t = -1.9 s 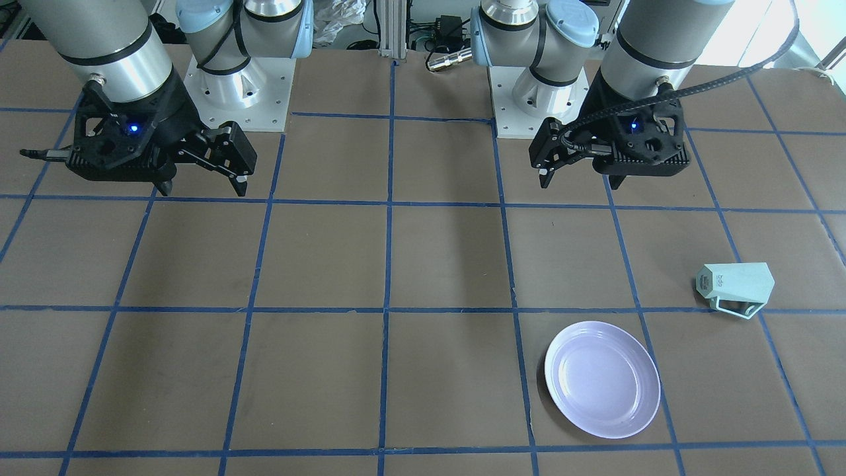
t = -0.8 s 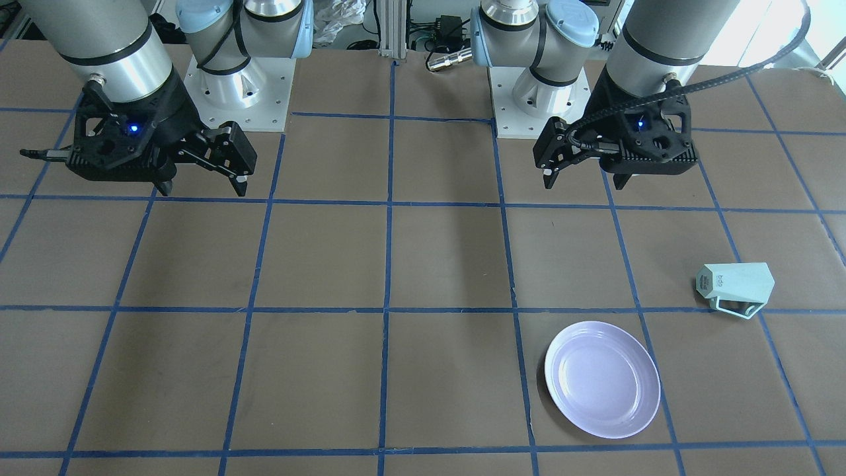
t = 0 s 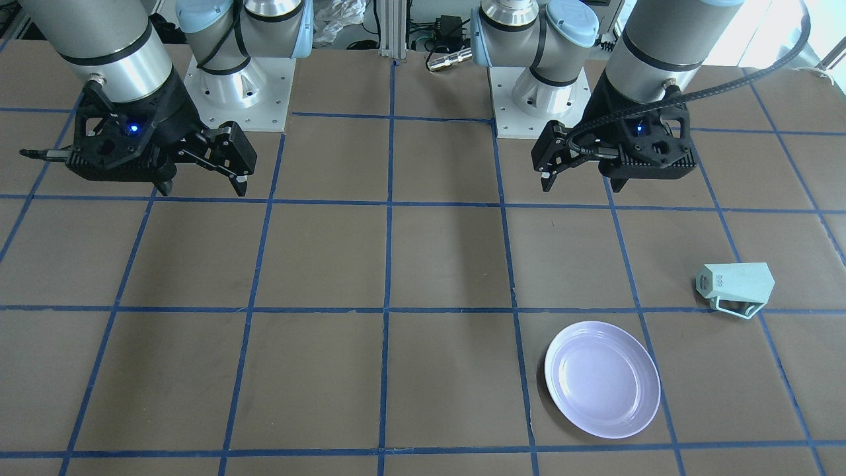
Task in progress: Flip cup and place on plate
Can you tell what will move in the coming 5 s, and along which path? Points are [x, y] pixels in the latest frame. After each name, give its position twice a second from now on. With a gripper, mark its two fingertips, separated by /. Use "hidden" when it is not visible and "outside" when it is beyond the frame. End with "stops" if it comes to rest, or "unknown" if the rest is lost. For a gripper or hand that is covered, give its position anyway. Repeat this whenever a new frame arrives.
robot's left gripper: [610, 189]/[547, 188] [619, 190]/[556, 190] [676, 201]/[616, 202] [728, 213]/[677, 213] [774, 232]/[736, 230] [797, 253]/[764, 247] [817, 275]/[788, 266] [790, 275]/[769, 263] [769, 275]/[755, 260] [752, 272]/[746, 255] [738, 267]/[737, 254]

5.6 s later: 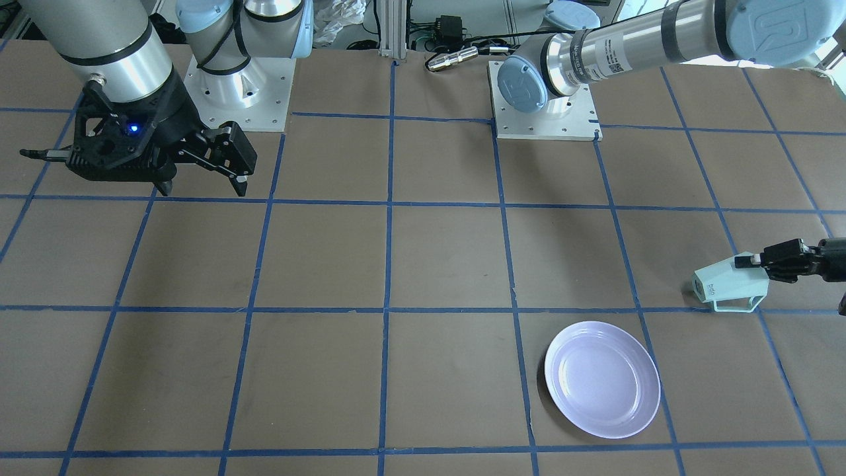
mint green faceted cup: [731, 283] [734, 275] [737, 267] [740, 259] [724, 270] [706, 283] [678, 308] [649, 333] [634, 353] [622, 369] [617, 371]
robot's left gripper: [734, 267]/[734, 261] [737, 265]/[737, 263] [748, 259]/[748, 257] [743, 240]/[742, 239] [726, 240]/[723, 238] [693, 260]/[689, 259] [659, 275]/[655, 274] [635, 303]/[630, 301] [615, 325]/[611, 322] [605, 338]/[601, 335] [596, 349]/[591, 346]

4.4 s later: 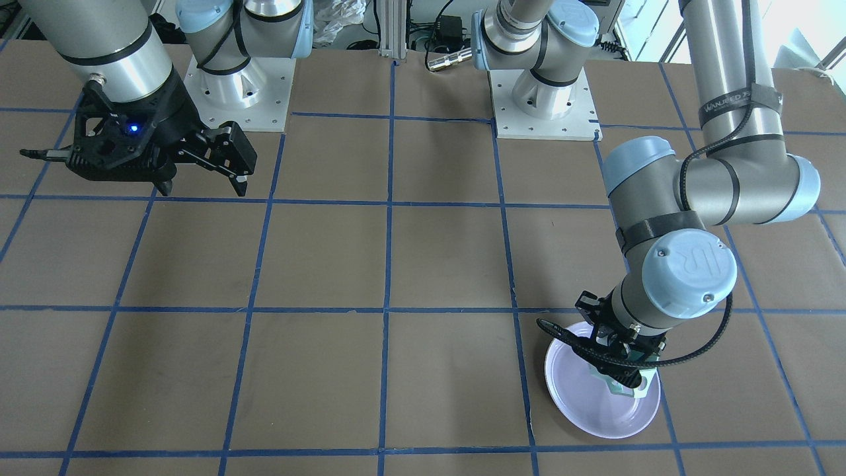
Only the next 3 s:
robot's left gripper: [607, 335]/[602, 333] [597, 347]/[593, 345] [606, 360]/[575, 341] [621, 342]/[567, 314] [614, 269]/[553, 252] [599, 198]/[535, 192] [588, 160]/[526, 153]

